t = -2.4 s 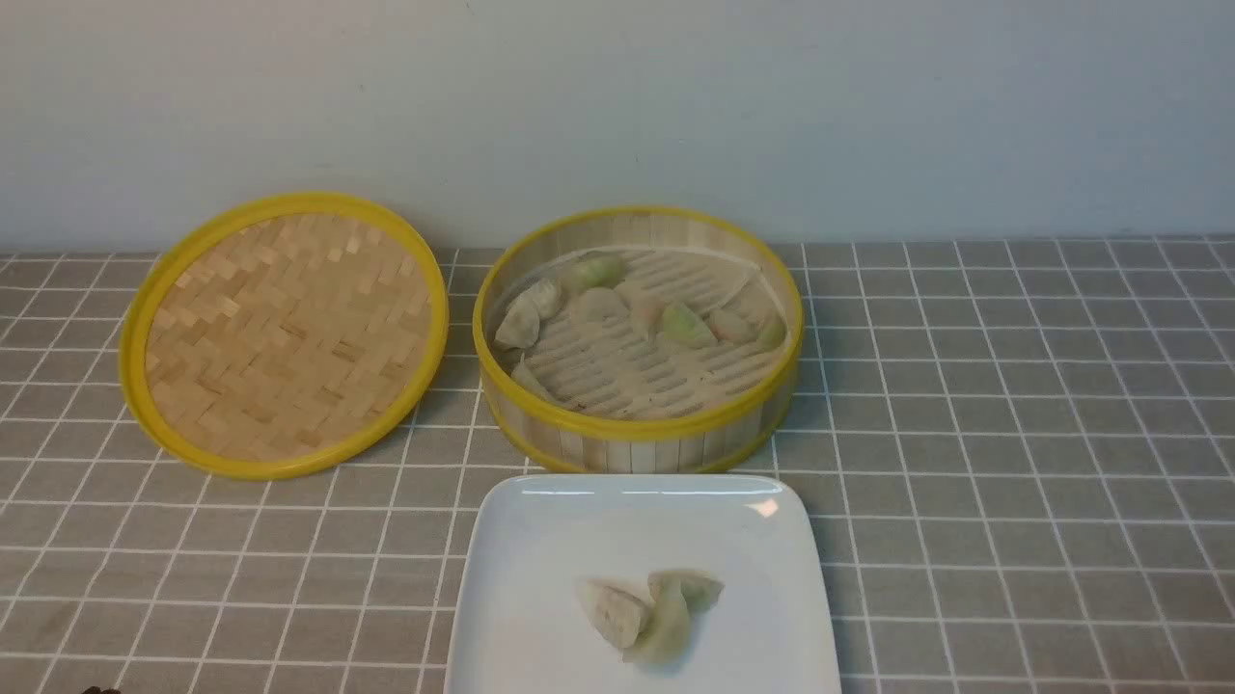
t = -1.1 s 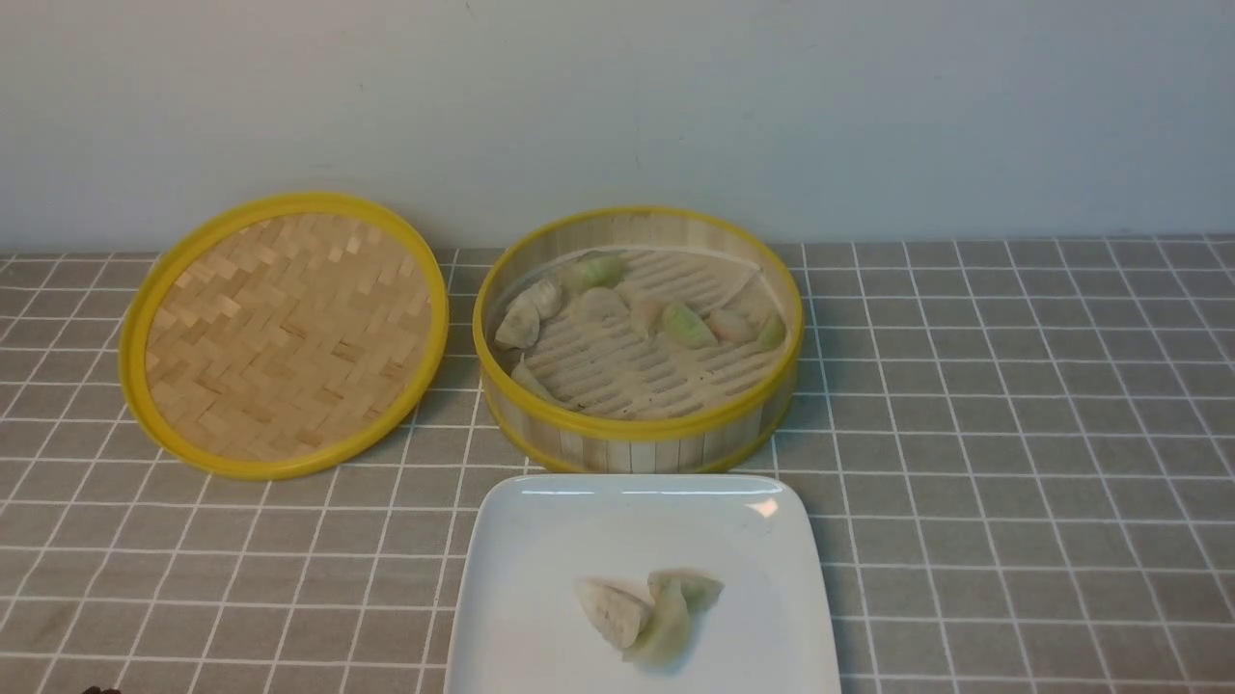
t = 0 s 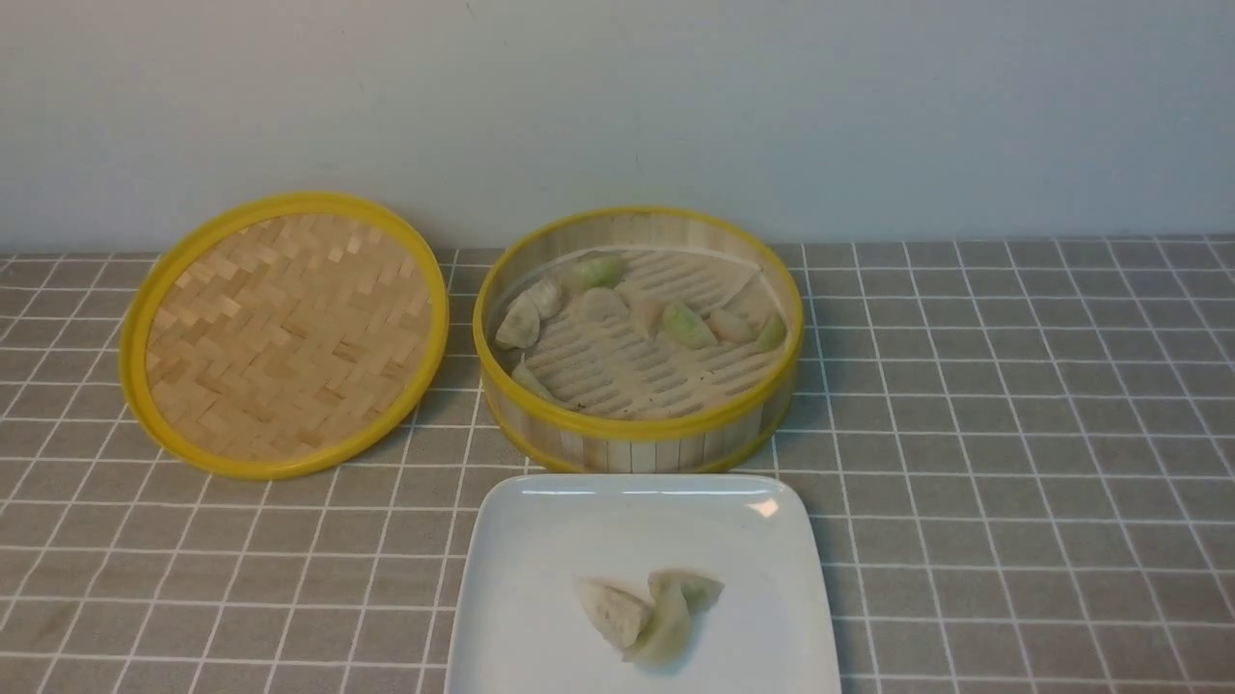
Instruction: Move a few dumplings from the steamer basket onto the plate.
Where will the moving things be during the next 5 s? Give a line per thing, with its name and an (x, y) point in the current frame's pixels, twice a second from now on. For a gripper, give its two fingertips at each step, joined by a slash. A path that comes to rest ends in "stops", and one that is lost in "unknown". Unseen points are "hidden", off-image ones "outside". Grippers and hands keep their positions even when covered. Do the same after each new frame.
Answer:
pale green dumpling: (535, 384) (535, 384) (535, 384) (535, 384) (535, 384) (535, 384) (538, 386) (559, 379) (602, 291) (565, 548) (490, 644)
robot's left gripper: outside (314, 441)/(314, 441) (411, 428)/(411, 428) (497, 278)/(497, 278) (513, 326)/(534, 336) (516, 350)/(553, 365) (513, 367)/(551, 379) (579, 375)/(590, 378) (604, 267)/(616, 269) (562, 504)/(575, 508) (541, 580)/(567, 593)
robot's right gripper: outside outside outside (1231, 418)/(1232, 418) (1195, 383)/(1196, 383) (1195, 383)/(1196, 383) (1188, 380)/(1189, 380) (1174, 382)/(1175, 382) (1173, 393)/(1174, 393) (1168, 410)/(1169, 410) (1162, 415)/(1163, 415)

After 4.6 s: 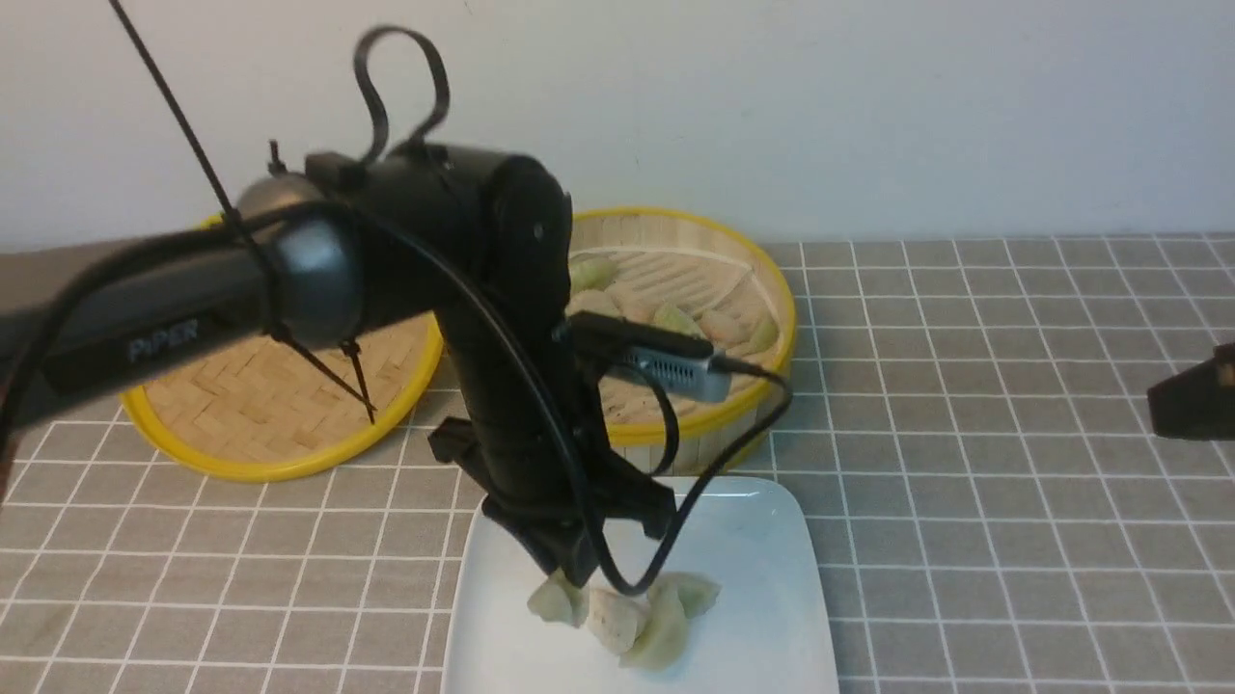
pale green dumpling: (558, 600) (473, 655) (525, 634) stops
pale pink dumpling: (724, 328) (724, 328) (724, 328) (724, 328) (724, 328) (716, 329) (711, 313) (720, 354) (710, 467) (706, 513) (706, 513)
robot's left gripper: (567, 562)/(579, 567) (535, 577)/(571, 595) (503, 472)/(509, 476) (329, 287)/(329, 287) (298, 367)/(298, 367) (295, 365)/(295, 365) (294, 365)/(294, 365) (297, 364)/(297, 364) (297, 364)/(297, 364) (295, 363)/(295, 363) (318, 338)/(318, 338)
robot's right gripper: (1167, 413)/(1168, 413) (1160, 408)/(1161, 408) (972, 261)/(972, 261) (754, 266)/(763, 263) (718, 306)/(753, 283) (713, 336)/(744, 313) (732, 270)/(755, 258) (686, 386)/(714, 379) (649, 517)/(705, 489) (769, 317)/(779, 313) outside

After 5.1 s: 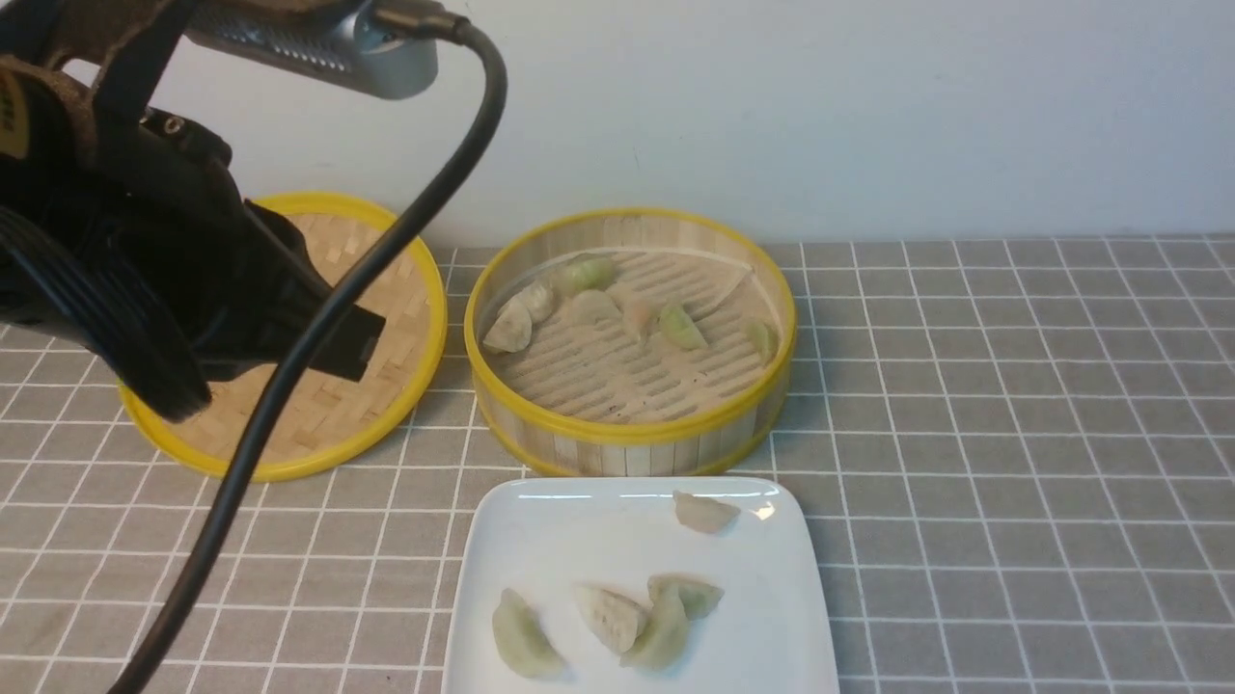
robot's left gripper: (325, 326)/(325, 326) (367, 258)/(367, 258) (193, 415)/(193, 415) (190, 549)/(190, 549) (189, 572)/(189, 572) (74, 661)/(74, 661) outside stops

